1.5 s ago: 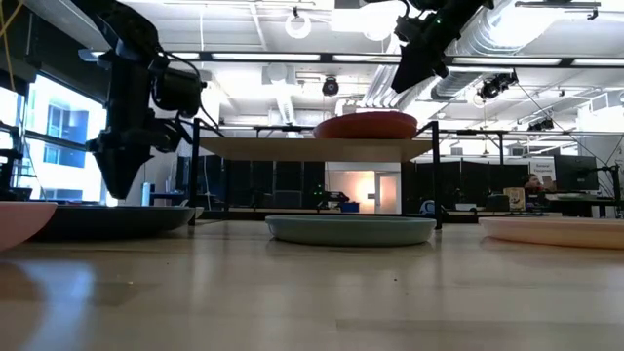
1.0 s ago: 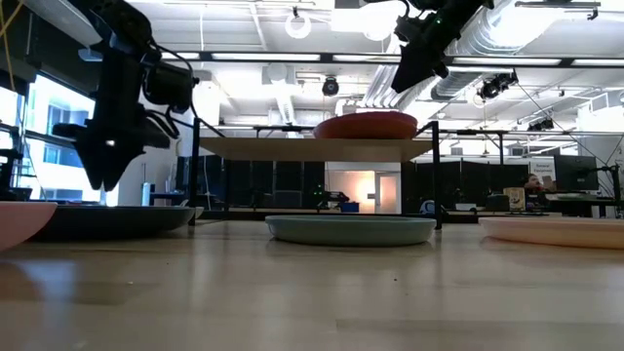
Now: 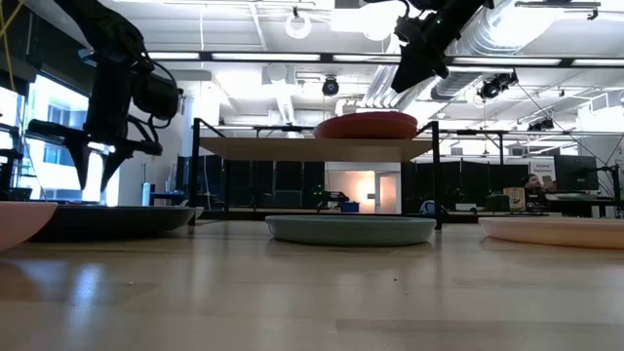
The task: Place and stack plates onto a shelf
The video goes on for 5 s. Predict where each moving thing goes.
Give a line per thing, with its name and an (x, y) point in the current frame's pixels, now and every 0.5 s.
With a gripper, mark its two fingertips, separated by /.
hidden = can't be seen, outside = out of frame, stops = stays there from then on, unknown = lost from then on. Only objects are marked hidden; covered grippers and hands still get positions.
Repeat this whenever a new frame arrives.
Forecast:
white plate: (148, 214) (152, 214) (156, 214) (155, 214) (150, 214) (150, 214) (150, 214) (149, 214) (153, 212) (153, 204) (149, 182)
robot's left gripper: (83, 188)/(99, 190) (69, 196)/(86, 199) (77, 207)/(94, 208) (114, 200)/(129, 198) (110, 201)/(125, 199) (87, 195)/(103, 195) (81, 204)/(97, 204) (81, 213)/(96, 215) (90, 214)/(92, 214) (95, 196)/(95, 196) (92, 172)/(92, 172)

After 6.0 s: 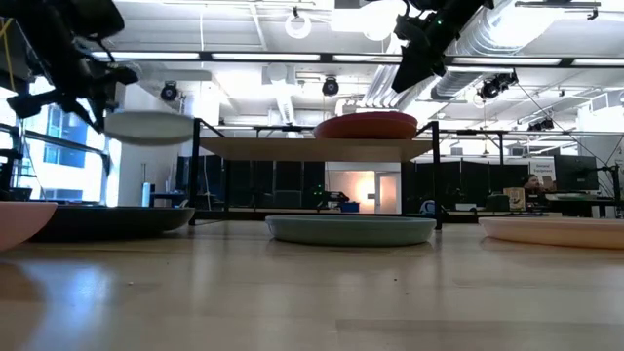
white plate: (150, 128) (189, 73) (214, 42) (236, 32) (252, 32) (268, 31) (278, 61) (285, 77) (289, 79) (294, 81) (310, 84)
robot's left gripper: (103, 131)/(104, 131) (154, 94)/(154, 94) (176, 61)/(176, 61) (204, 71)/(204, 71) (221, 73)/(221, 73) (229, 55)/(229, 55) (232, 79)/(232, 79) (239, 98)/(239, 98) (242, 96)/(242, 96) (248, 91)/(248, 91) (253, 87)/(257, 84)
robot's right gripper: (393, 89)/(396, 91) (393, 89)/(397, 92) (375, 73)/(383, 82) (345, 31)/(353, 45) outside/(348, 12) outside (345, 15)/(358, 25) (331, 54)/(346, 62) (329, 72)/(343, 78) (336, 74)/(337, 74) (337, 75)/(337, 75)

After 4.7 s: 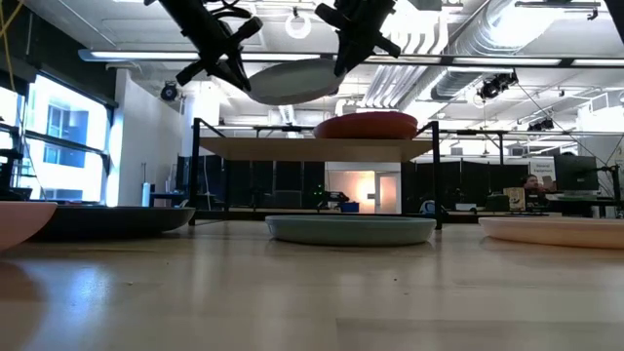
white plate: (295, 82) (321, 85) (346, 89) (363, 96) (365, 108) (363, 113) (363, 112) (362, 112) (362, 112) (363, 116) (364, 118)
robot's left gripper: (248, 91)/(249, 90) (254, 86)/(261, 80) (259, 52)/(265, 44) (250, 33)/(256, 24) stops
robot's right gripper: (337, 75)/(337, 75) (339, 75)/(339, 75) (374, 71)/(374, 71) (395, 87)/(395, 87) (392, 103)/(392, 103) (388, 108)/(388, 108) (388, 108)/(388, 108) (389, 108)/(389, 108) (388, 107)/(388, 107) (390, 108)/(391, 108) (386, 105)/(392, 109)

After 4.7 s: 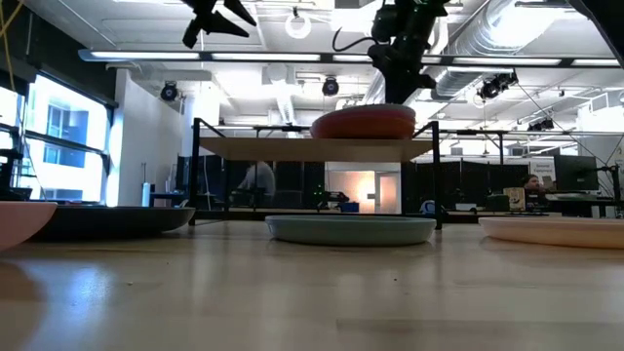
black plate: (101, 222) (101, 222) (101, 222) (101, 222) (101, 222) (101, 222) (101, 222) (101, 222) (88, 212) (68, 198) (72, 219)
robot's left gripper: (249, 35)/(256, 26) (249, 35)/(256, 26) (249, 35)/(256, 26) (250, 35)/(256, 26) (245, 39)/(250, 28) (172, 81)/(179, 69) (145, 121)/(155, 108) (106, 165)/(115, 154) (88, 219)/(97, 214) (82, 238)/(89, 237) (93, 210)/(93, 210)
robot's right gripper: (388, 107)/(393, 109) (390, 96)/(396, 99) (414, 56)/(420, 62) (432, 9)/(436, 20) (484, 21)/(481, 35) (496, 60)/(494, 71) (497, 60)/(494, 71) (495, 60)/(492, 71) (493, 59)/(490, 71) (489, 58)/(486, 69) (484, 58)/(481, 69)

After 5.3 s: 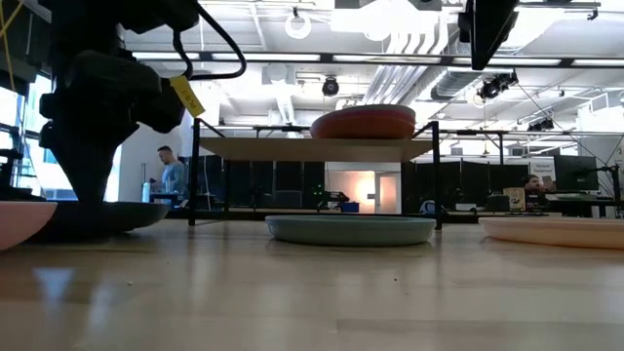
black plate: (75, 218) (78, 223) (74, 217) (71, 211) (66, 206) (78, 186) (85, 130) (115, 82) (189, 58) (266, 48) (322, 41)
robot's left gripper: (92, 210)/(93, 209) (94, 209)/(96, 208) (92, 211)/(98, 207) (76, 239)/(83, 240) (74, 236)/(76, 236) (80, 177)/(80, 177) (93, 114)/(93, 114) (130, 50)/(130, 50) (199, 34)/(199, 34) (263, 39)/(263, 39) (316, 30)/(316, 30)
robot's right gripper: (481, 57)/(479, 69) (470, 59)/(469, 70) (470, 58)/(468, 69) (470, 58)/(469, 69) (469, 58)/(468, 69) (460, 60)/(460, 71) (449, 69)/(450, 79) (427, 64)/(430, 73) (395, 38)/(401, 46) (394, 38)/(402, 43) (407, 54)/(416, 57)

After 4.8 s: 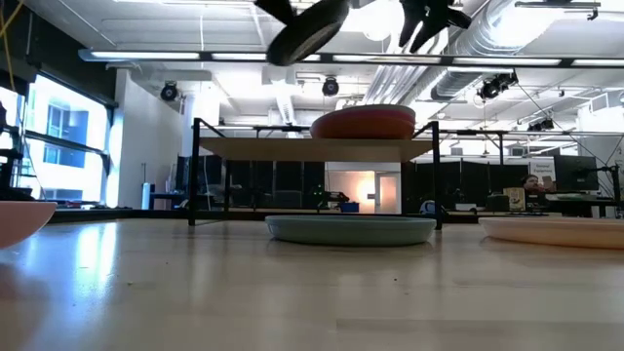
black plate: (308, 31) (342, 56) (363, 90) (362, 99) (362, 107) (363, 109) stops
robot's left gripper: (298, 29)/(298, 29) (326, 62)/(326, 62) (340, 97)/(340, 97) (339, 99)/(339, 99) (339, 111)/(338, 113) (333, 93)/(332, 95) (296, 62)/(296, 61) (267, 100)/(269, 96) (255, 143)/(261, 139) (269, 163)/(278, 159) (269, 203)/(279, 200)
robot's right gripper: (401, 48)/(410, 52) (421, 61)/(430, 62) (425, 63)/(434, 64) (426, 64)/(435, 64) (426, 64)/(435, 64) (424, 64)/(432, 65) (421, 62)/(429, 65) (432, 38)/(440, 44) (437, 24)/(445, 30) stops

